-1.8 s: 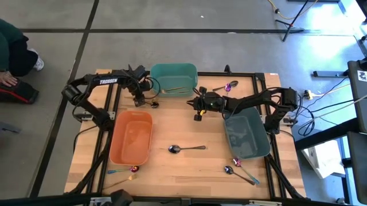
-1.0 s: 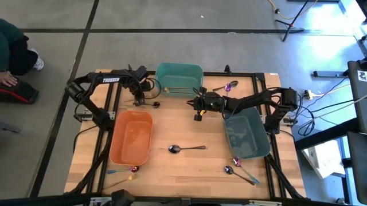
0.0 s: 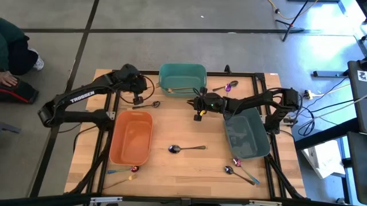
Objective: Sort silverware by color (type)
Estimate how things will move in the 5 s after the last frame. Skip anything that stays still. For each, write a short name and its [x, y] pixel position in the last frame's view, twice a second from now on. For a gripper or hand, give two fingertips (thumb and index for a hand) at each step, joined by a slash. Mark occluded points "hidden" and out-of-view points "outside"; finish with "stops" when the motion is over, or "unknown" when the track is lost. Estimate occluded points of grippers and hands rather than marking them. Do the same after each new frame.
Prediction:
gold fork: [146, 89] [160, 82] [174, 75] [185, 70] hidden hidden hidden hidden [185, 84] stops
bystander's hand: [17, 80]/[15, 85] [13, 65]/[12, 70] [8, 51]/[9, 56] [5, 39]/[6, 44] outside outside outside outside [15, 131]/[13, 137] outside outside
robot's left gripper: [147, 88]/[147, 89] [159, 83]/[159, 84] [173, 70]/[173, 70] [189, 72]/[190, 72] [186, 80]/[186, 81] [184, 83]/[184, 85] [183, 76]/[184, 80] [178, 96]/[178, 100] [177, 123]/[177, 127] [167, 148]/[167, 153] [157, 156]/[158, 161]
robot's right gripper: [187, 102]/[187, 101] [195, 106]/[195, 105] [201, 102]/[201, 101] [201, 103]/[202, 102] [202, 103]/[202, 103] [202, 103]/[202, 103] [201, 103]/[202, 102] [200, 109]/[200, 108] [197, 127]/[197, 126] [195, 149]/[194, 148] [196, 155]/[196, 154]

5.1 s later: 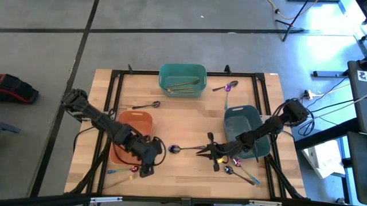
gold fork: [120, 182] [120, 182] [120, 182] [120, 182] hidden hidden hidden hidden hidden [154, 180] [166, 162]
robot's left gripper: [154, 161]/[155, 165] [151, 163]/[152, 168] [145, 165]/[146, 173] [125, 173]/[127, 180] [118, 181]/[121, 188] [122, 176]/[124, 183] [123, 179]/[126, 185] [124, 183]/[124, 183] [131, 188]/[131, 189] [157, 180]/[157, 180] [173, 153]/[173, 153]
robot's right gripper: [196, 155]/[196, 155] [196, 154]/[196, 154] [196, 155]/[196, 154] [197, 156]/[196, 155] [197, 156]/[196, 155] [196, 156]/[196, 155] [196, 156]/[196, 155] [196, 156]/[196, 155] [196, 156]/[196, 156] [193, 166]/[191, 157] [186, 162]/[185, 151]

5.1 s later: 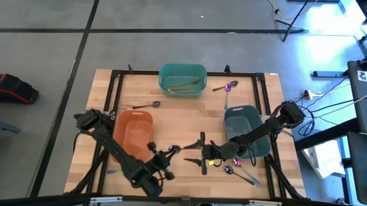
gold fork: [169, 157] [173, 153] [175, 141] [180, 114] [186, 91] [189, 79] [185, 84] [182, 85] stops
robot's left gripper: [175, 150]/[175, 151] [178, 148]/[178, 148] [179, 145]/[180, 146] [161, 137]/[163, 142] [151, 123]/[154, 127] [148, 116]/[151, 119] [148, 115]/[152, 117] [148, 116]/[152, 118] [157, 129]/[160, 133] [163, 149]/[164, 154] [162, 147]/[163, 152]
robot's right gripper: [183, 158]/[183, 148] [180, 148]/[180, 143] [180, 142]/[180, 141] [183, 107]/[183, 107] [186, 74]/[186, 74] [187, 74]/[187, 74] [184, 75]/[184, 75] [185, 79]/[187, 73] [183, 114]/[182, 108] [186, 144]/[185, 138] [183, 149]/[183, 144]

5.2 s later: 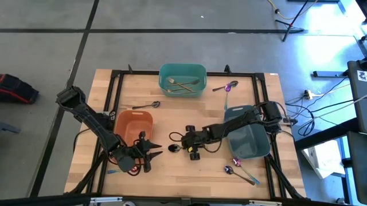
dark metal spoon: [186, 148] [187, 147] [193, 142] [211, 131] [239, 129] [240, 131] hidden [245, 130] stops
robot's right gripper: [183, 149]/[183, 144] [184, 147]/[184, 147] [186, 143]/[186, 143] [212, 131]/[212, 131] [237, 125]/[237, 125] [240, 129]/[240, 129] [239, 130]/[243, 126] [224, 160]/[226, 153] [233, 185]/[234, 177] [238, 183]/[240, 176] [237, 178]/[238, 174]

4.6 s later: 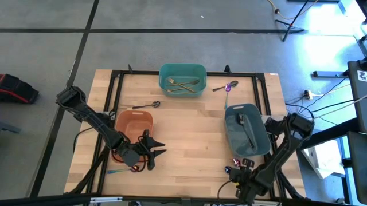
dark metal spoon: [239, 175] [239, 176] [237, 180] [232, 164] [233, 142] [240, 124] [241, 127] [241, 130] stops
robot's left gripper: [166, 145]/[167, 150] [166, 146]/[167, 150] [166, 146]/[167, 150] [166, 146]/[167, 151] [166, 146]/[167, 151] [166, 146]/[167, 151] [166, 146]/[167, 151] [166, 146]/[167, 150] [168, 140]/[169, 144] [176, 120]/[177, 125] [156, 90]/[158, 94]
robot's right gripper: [238, 182]/[240, 175] [236, 178]/[237, 175] [236, 179]/[236, 178] [227, 171]/[227, 171] [229, 135]/[229, 135] [239, 119]/[239, 119] [241, 123]/[241, 123] [241, 121]/[244, 118] [221, 113]/[225, 108] [205, 117]/[207, 111] [198, 118]/[199, 112]

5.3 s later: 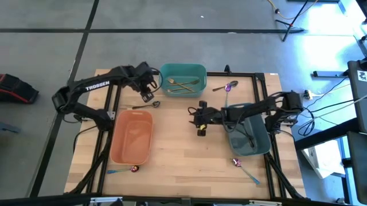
dark metal spoon: [147, 105] [147, 105] [147, 105] [147, 105] [147, 104] [154, 104] [170, 113] [184, 136] [190, 139] hidden hidden
robot's left gripper: [147, 89]/[149, 92] [143, 94]/[145, 97] [144, 103]/[145, 106] [147, 104]/[147, 107] [147, 106]/[147, 106] [153, 102]/[153, 103] [175, 113]/[175, 114] [189, 133]/[189, 133] [194, 138]/[194, 138] [194, 140]/[195, 144] [195, 143]/[196, 148]
robot's right gripper: [189, 122]/[189, 116] [184, 127]/[184, 121] [184, 127]/[184, 121] [184, 127]/[184, 121] [184, 127]/[184, 121] [185, 126]/[186, 120] [190, 128]/[191, 122] [193, 138]/[195, 131] [191, 135]/[192, 132] [198, 127]/[198, 127] [235, 115]/[235, 115]

